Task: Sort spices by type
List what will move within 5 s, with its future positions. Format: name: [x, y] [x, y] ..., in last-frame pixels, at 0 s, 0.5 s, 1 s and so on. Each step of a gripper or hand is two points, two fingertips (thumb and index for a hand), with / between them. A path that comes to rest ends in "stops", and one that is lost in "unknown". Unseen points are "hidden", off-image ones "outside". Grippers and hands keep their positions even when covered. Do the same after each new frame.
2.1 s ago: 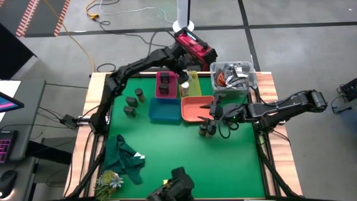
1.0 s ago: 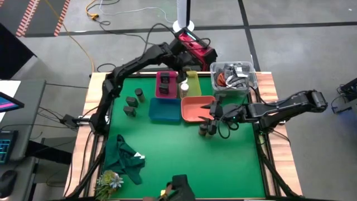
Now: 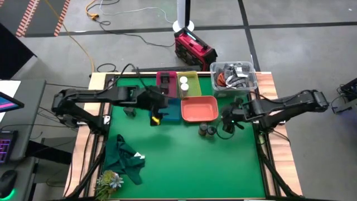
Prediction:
red-lidded spice tin: hidden hidden [229, 121] [229, 121] [231, 122] [233, 123] hidden hidden hidden hidden [196, 109]
robot's left gripper: [170, 103]/[170, 113] [166, 107]/[166, 117] [165, 107]/[164, 117] [165, 105]/[165, 115] [164, 106]/[163, 116] [162, 106]/[161, 116] [162, 106]/[161, 116] [161, 106]/[160, 116] [160, 104]/[159, 114] [158, 104]/[158, 114] [151, 105]/[152, 115]
robot's right gripper: [221, 119]/[225, 110] [225, 119]/[227, 110] [225, 122]/[226, 114] [224, 122]/[225, 113] [225, 125]/[225, 112] [226, 133]/[226, 121] [232, 131]/[231, 119] [233, 133]/[232, 121] [230, 127]/[229, 118] [215, 108]/[215, 99] [200, 108]/[194, 101]

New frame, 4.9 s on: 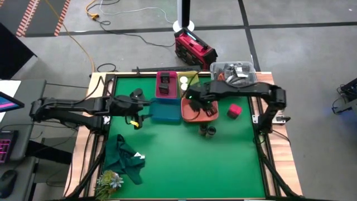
red-lidded spice tin: [196, 107] [193, 113] [191, 112] stops
robot's right gripper: [202, 106]/[198, 98] [198, 109]/[190, 107] [195, 111]/[186, 110] [196, 111]/[187, 110] [195, 111]/[186, 107] [197, 108]/[184, 103] [211, 107]/[204, 95] [223, 114]/[225, 101] [232, 112]/[240, 103] [232, 114]/[239, 105] [233, 116]/[238, 109]

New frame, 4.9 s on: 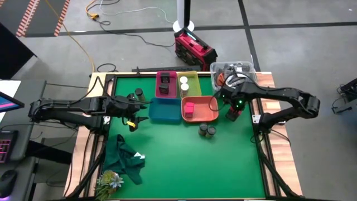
red-lidded spice tin: [234, 111] [231, 113] [228, 112] [215, 100] [207, 105] [201, 109] [198, 112] stops
robot's left gripper: [148, 108]/[149, 117] [149, 108]/[150, 117] [149, 107]/[151, 116] [151, 106]/[152, 116] [150, 106]/[152, 115] [149, 107]/[151, 116] [149, 108]/[150, 117] [149, 108]/[150, 117] [145, 103]/[148, 111] [137, 99]/[141, 107] [132, 107]/[133, 115]
robot's right gripper: [233, 116]/[238, 108] [230, 118]/[235, 111] [230, 116]/[234, 109] [218, 104]/[222, 96] [208, 108]/[205, 99] [207, 108]/[199, 103] [203, 110]/[193, 105] [204, 107]/[194, 102] [202, 99]/[195, 89] [206, 107]/[203, 96] [213, 109]/[216, 98]

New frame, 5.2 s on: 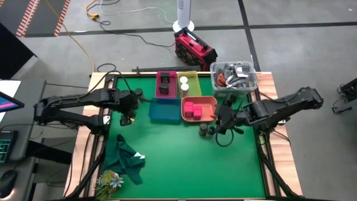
black spice tin: [130, 112] hidden hidden [130, 112] [130, 112] [130, 112] [130, 112] [132, 111] [138, 105] [148, 96] [158, 87]
robot's left gripper: [132, 106]/[133, 114] [132, 107]/[134, 115] [133, 104]/[132, 113] [133, 106]/[132, 114] [132, 110]/[129, 118] [131, 109]/[128, 117] [130, 110]/[127, 118] [131, 114]/[130, 118] [141, 108]/[140, 112] [158, 99]/[158, 104] [167, 84]/[167, 89]
robot's right gripper: [210, 116]/[214, 105] [205, 127]/[209, 117] [205, 129]/[208, 118] stops

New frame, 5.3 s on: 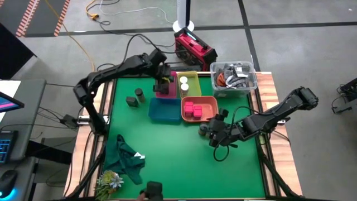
black spice tin: [165, 82] [164, 87] [164, 88] [163, 89] stops
human hand: [140, 200]/[144, 194] [141, 197]/[147, 187] [141, 197]/[146, 186] [141, 197]/[146, 185] outside outside outside outside outside outside outside
robot's left gripper: [167, 75]/[167, 80] [166, 78]/[166, 82] [166, 79]/[166, 83] [165, 78]/[165, 85] [165, 71]/[165, 78] [155, 75]/[155, 84] [131, 84]/[133, 93] [129, 94]/[131, 102] [132, 95]/[132, 103] [132, 99]/[132, 107] [129, 104]/[129, 108]
robot's right gripper: [203, 130]/[207, 119] [202, 130]/[205, 120] [202, 130]/[205, 120] [202, 131]/[205, 120] [201, 129]/[204, 118] [204, 124]/[207, 114] [204, 123]/[207, 112] [201, 121]/[203, 109] stops

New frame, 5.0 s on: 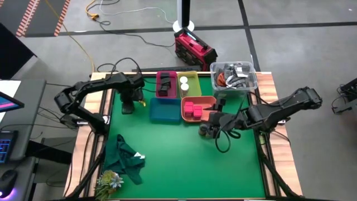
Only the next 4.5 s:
black spice tin: [133, 99] [144, 96] [155, 93] [162, 91] [163, 92] stops
robot's left gripper: [129, 104]/[129, 108] [133, 101]/[133, 105] [153, 91]/[153, 96] [162, 88]/[162, 92] [160, 88]/[160, 93] [157, 87]/[156, 94] [143, 84]/[145, 90] [138, 88]/[141, 96] [139, 91]/[142, 99] [139, 93]/[141, 98]

